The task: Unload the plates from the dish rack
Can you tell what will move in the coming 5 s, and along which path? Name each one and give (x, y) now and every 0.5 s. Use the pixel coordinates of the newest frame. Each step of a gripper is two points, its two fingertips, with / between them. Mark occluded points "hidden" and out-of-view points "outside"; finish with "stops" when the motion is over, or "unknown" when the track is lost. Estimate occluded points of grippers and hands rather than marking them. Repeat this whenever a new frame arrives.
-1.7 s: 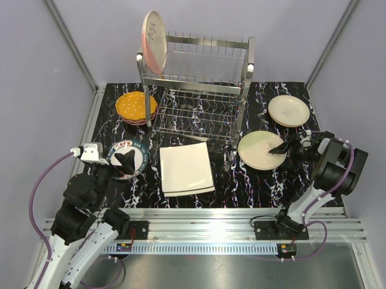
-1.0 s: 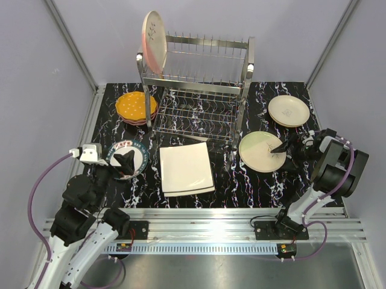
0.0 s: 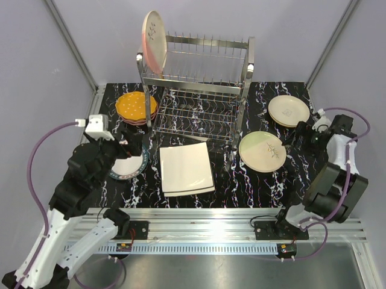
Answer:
robot's left gripper: (119, 134)/(142, 133) (127, 115)/(151, 114) (130, 102)/(155, 102) (132, 84)/(158, 86) (124, 59)/(149, 57) (131, 50)/(149, 49) (127, 51)/(146, 48) (121, 42)/(142, 43) (144, 54)/(161, 57) (142, 48)/(154, 51) (141, 46)/(152, 49)
robot's right gripper: (283, 144)/(298, 152) (273, 140)/(287, 137) stops

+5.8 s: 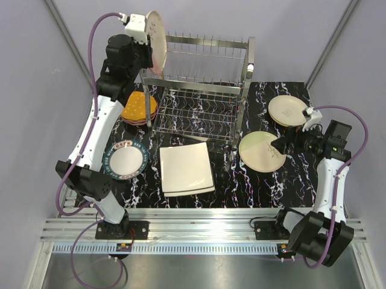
pink and cream plate: (155, 42) (155, 42) (155, 42) (156, 42) (156, 42) (159, 43) (161, 43) (157, 40) (149, 35) (143, 30) (143, 27)
robot's left gripper: (145, 48)/(150, 49) (144, 48)/(152, 49) (148, 50)/(151, 50) (146, 44)/(149, 45) (148, 40)/(152, 41) (151, 42)/(154, 43) (152, 41)/(155, 43) (148, 36)/(151, 37) (138, 31)/(142, 31) (127, 27)/(130, 26) (127, 23)/(130, 21)

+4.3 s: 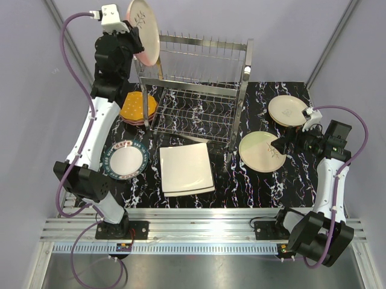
pink and cream plate: (143, 32) (143, 28) (142, 25) (137, 32) (156, 65) (179, 103) (190, 136) (198, 156) (206, 161) (214, 160) (222, 159)
robot's left gripper: (131, 27)/(134, 27) (127, 25)/(129, 24) (126, 20)/(128, 18) (117, 30)/(118, 28) (137, 64)/(137, 63) (162, 97)/(161, 97) (176, 127)/(176, 127) (184, 146)/(184, 146) (202, 152)/(202, 152) (211, 152)/(212, 152) (213, 149)/(213, 149)
robot's right gripper: (272, 143)/(288, 139) (272, 143)/(288, 139) (272, 143)/(288, 139) (271, 144)/(287, 139) (270, 142)/(285, 136) (269, 143)/(282, 137) (268, 144)/(281, 137) (263, 145)/(270, 139) (244, 157)/(248, 149) (235, 160)/(239, 156) (237, 156)/(237, 156)

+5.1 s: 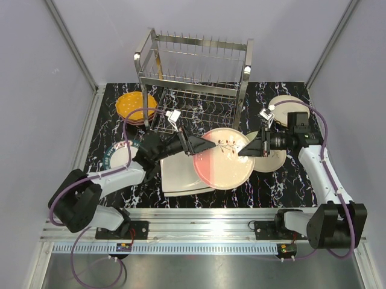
pink and cream plate: (224, 158) (245, 153) (267, 147) (272, 146) (267, 146) (264, 146) (264, 147) stops
robot's left gripper: (213, 143)/(215, 143) (180, 122)/(193, 130) (138, 131)/(160, 140) (131, 141)/(153, 148) (129, 142)/(152, 148) stops
robot's right gripper: (239, 153)/(240, 153) (263, 142)/(264, 142) (288, 142)/(289, 142) (286, 144)/(287, 145) (279, 143)/(280, 144) (276, 144)/(277, 145) (275, 144)/(278, 145) (275, 146)/(280, 148) (274, 148)/(281, 150) (272, 149)/(282, 151) (270, 149)/(283, 151)

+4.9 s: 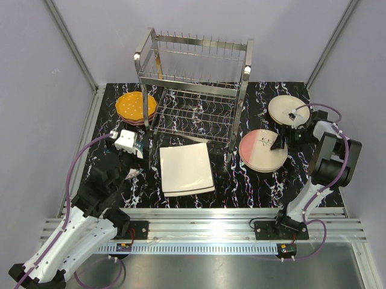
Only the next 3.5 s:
robot's left gripper: (127, 143)/(150, 149) (127, 143)/(150, 149) (127, 143)/(150, 149) (127, 143)/(150, 148) (116, 145)/(139, 143) (102, 150)/(124, 143) stops
robot's right gripper: (271, 149)/(283, 151) (270, 149)/(284, 150) (273, 147)/(289, 147) (284, 136)/(304, 134) (287, 131)/(309, 130) (295, 136)/(319, 139) (299, 138)/(324, 142) (303, 137)/(328, 142)

